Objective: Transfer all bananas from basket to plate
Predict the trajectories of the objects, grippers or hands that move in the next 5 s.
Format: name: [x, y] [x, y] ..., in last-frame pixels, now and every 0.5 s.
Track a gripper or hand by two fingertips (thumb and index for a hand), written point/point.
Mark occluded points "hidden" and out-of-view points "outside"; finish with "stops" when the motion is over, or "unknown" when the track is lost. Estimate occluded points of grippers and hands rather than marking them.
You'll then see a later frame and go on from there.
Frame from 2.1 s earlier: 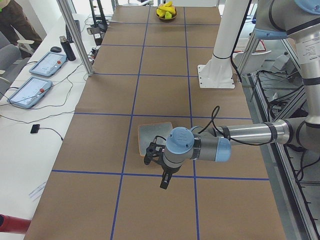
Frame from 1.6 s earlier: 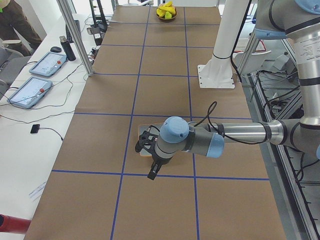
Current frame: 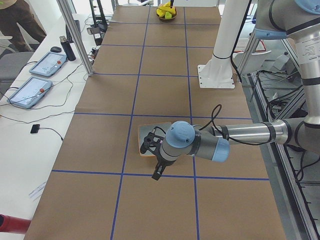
curved yellow banana: [166, 6] [166, 6] [166, 6] [165, 7] [165, 6] [165, 6] [165, 5] [161, 1] [153, 2] [145, 3] [142, 6]
human hand (as seen in image) on the left: outside outside outside [12, 24]/[12, 28] [7, 27]/[6, 31] [8, 25]/[8, 29] [10, 23]/[10, 26] [3, 22]/[3, 25] [8, 24]/[8, 28] [15, 28]/[15, 31] [29, 33]/[30, 36]
robot's left gripper: [155, 175]/[164, 158] [159, 176]/[167, 159] [159, 176]/[167, 159] [159, 176]/[167, 159] [159, 177]/[167, 160] [159, 177]/[167, 160] [157, 175]/[165, 158] [139, 159]/[150, 144] [122, 134]/[134, 119] [122, 103]/[133, 90] [123, 71]/[132, 57]
robot's right gripper: [172, 9]/[173, 4] [173, 12]/[173, 6] [174, 14]/[174, 8] [173, 14]/[173, 11] [172, 14]/[172, 11] [173, 13]/[173, 10] [173, 9]/[172, 7] [167, 5]/[166, 3] [156, 5]/[155, 2] [151, 8]/[149, 6] [149, 13]/[147, 11]

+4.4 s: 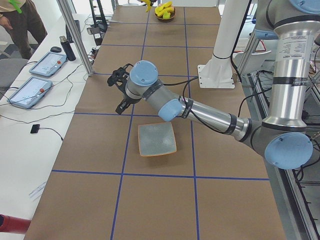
curved yellow banana: [146, 3] [142, 5] [142, 9] [143, 11] hidden hidden [152, 32] stops
human hand (as seen in image) on the left: [11, 26]/[11, 30] [25, 31]/[25, 34] [44, 43]/[46, 43] [54, 50]/[59, 48] stops
robot's left gripper: [121, 111]/[133, 98] [123, 78]/[132, 64] [126, 57]/[133, 43] [133, 48]/[138, 34] [141, 44]/[145, 30] [144, 41]/[147, 27] [150, 42]/[152, 29] [151, 41]/[152, 28] [151, 40]/[153, 28] stops
robot's right gripper: [152, 7]/[150, 5] [149, 11]/[147, 9] [150, 17]/[149, 16] [153, 22]/[152, 20] [159, 34]/[157, 31] [163, 41]/[161, 38] [165, 43]/[163, 40] stops

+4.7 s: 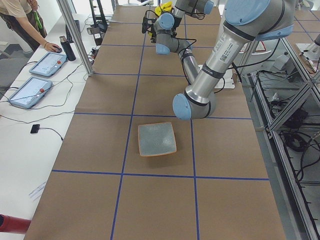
curved yellow banana: [153, 34] [153, 34] [153, 34] [153, 35] [153, 36] [155, 41] [157, 55] [158, 75] [159, 94] [159, 112] [159, 126]
human hand (as seen in image) on the left: [57, 50]/[62, 49] [55, 49]/[59, 47] [55, 46]/[59, 43] [59, 39]/[63, 36] [64, 31]/[67, 29] [61, 35]/[65, 33] [54, 46]/[59, 43] [55, 47]/[60, 45] [55, 49]/[60, 47] [57, 47]/[62, 45] [63, 36]/[68, 34]
robot's left gripper: [152, 39]/[153, 28] [152, 38]/[153, 29] [152, 36]/[153, 30] [152, 36]/[153, 30] [152, 38]/[152, 31] [152, 43]/[153, 36] [154, 52]/[155, 46] [154, 72]/[155, 66] [152, 94]/[154, 88] [146, 109]/[148, 104] [146, 122]/[148, 116]
robot's right gripper: [167, 44]/[165, 41] [167, 44]/[165, 41] [168, 43]/[166, 40] [169, 43]/[166, 39] [169, 39]/[165, 34] [160, 30]/[156, 25] [151, 21]/[147, 16] [146, 11]/[142, 6] [150, 4]/outside stops

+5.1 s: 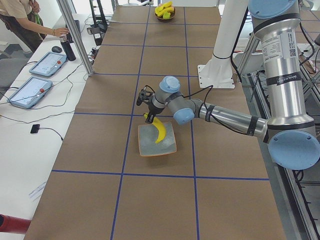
curved yellow banana: [159, 128] [155, 132] [153, 134] [156, 136] stops
human hand (as seen in image) on the left: [64, 34]/[69, 32] [60, 43]/[65, 40] [56, 49]/[61, 46] [56, 50]/[61, 48] [56, 50]/[61, 49] [56, 50]/[61, 49] [57, 50]/[62, 49] [59, 43]/[64, 41] [62, 34]/[67, 32] [60, 37]/[65, 34] [56, 42]/[61, 40]
robot's left gripper: [147, 122]/[149, 116] [149, 124]/[151, 118] [148, 128]/[151, 121] [146, 121]/[152, 110] [145, 116]/[151, 104] stops
robot's right gripper: [151, 2]/outside [151, 2]/outside [151, 2]/outside [152, 2]/outside [158, 2]/outside [167, 6]/[162, 2] [175, 7]/[169, 3] [171, 5]/[166, 1] stops

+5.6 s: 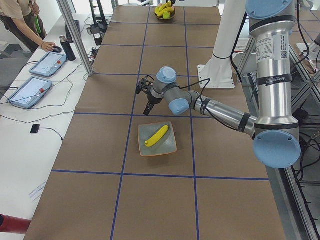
thick yellow banana: [167, 10] [167, 10] [167, 10] [167, 10] hidden hidden hidden hidden [146, 14] [147, 20] [148, 25]
human hand (as seen in image) on the right: [35, 10]/[38, 14] [35, 10]/[37, 13] [35, 9]/[37, 12] [34, 4]/[37, 7] outside outside outside outside outside outside outside
robot's left gripper: [145, 114]/[152, 103] [145, 114]/[152, 103] [145, 114]/[152, 103] [145, 114]/[152, 103] [145, 114]/[152, 102] [145, 109]/[151, 98] [140, 96]/[146, 84] [140, 71]/[144, 58] [147, 54]/[151, 41] [151, 46]/[156, 33] [154, 43]/[159, 31]
robot's right gripper: [173, 7]/[168, 4] [171, 7]/[168, 5] [171, 7]/[168, 5] [171, 5]/[168, 2] outside outside outside [142, 7]/[142, 5] [143, 15]/[145, 14] [145, 23]/[148, 23] [146, 27]/[150, 27]

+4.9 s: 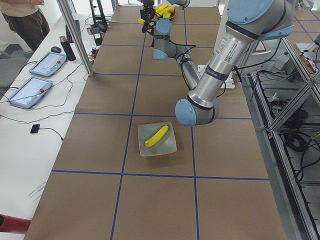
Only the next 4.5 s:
thick yellow banana: [148, 25] [149, 26] [150, 27] [151, 28] [151, 29] [152, 36] [153, 43] [154, 62] [154, 84] [154, 106]
human hand (as seen in image) on the left: outside outside [38, 5]/[41, 9] [42, 5]/[44, 8] [46, 4]/[49, 8] [46, 4]/[49, 8] [46, 5]/[49, 9] [45, 7]/[47, 11] [43, 9]/[45, 13] [42, 11]/[44, 15]
robot's left gripper: [154, 43]/[159, 31] [155, 42]/[161, 30] [156, 40]/[162, 28] [157, 37]/[161, 29] [158, 36]/[161, 31] [158, 38]/[161, 32] [160, 48]/[162, 42] [164, 65]/[165, 59] [161, 85]/[159, 79] [163, 107]/[159, 102]
robot's right gripper: [146, 27]/[150, 26] [147, 28]/[151, 28] [149, 30]/[153, 30] [150, 31]/[154, 30] [149, 29]/[154, 29] [147, 23]/[153, 23] [143, 23]/[148, 21] [141, 20]/[144, 16] [144, 12]/[145, 7] [148, 4]/outside

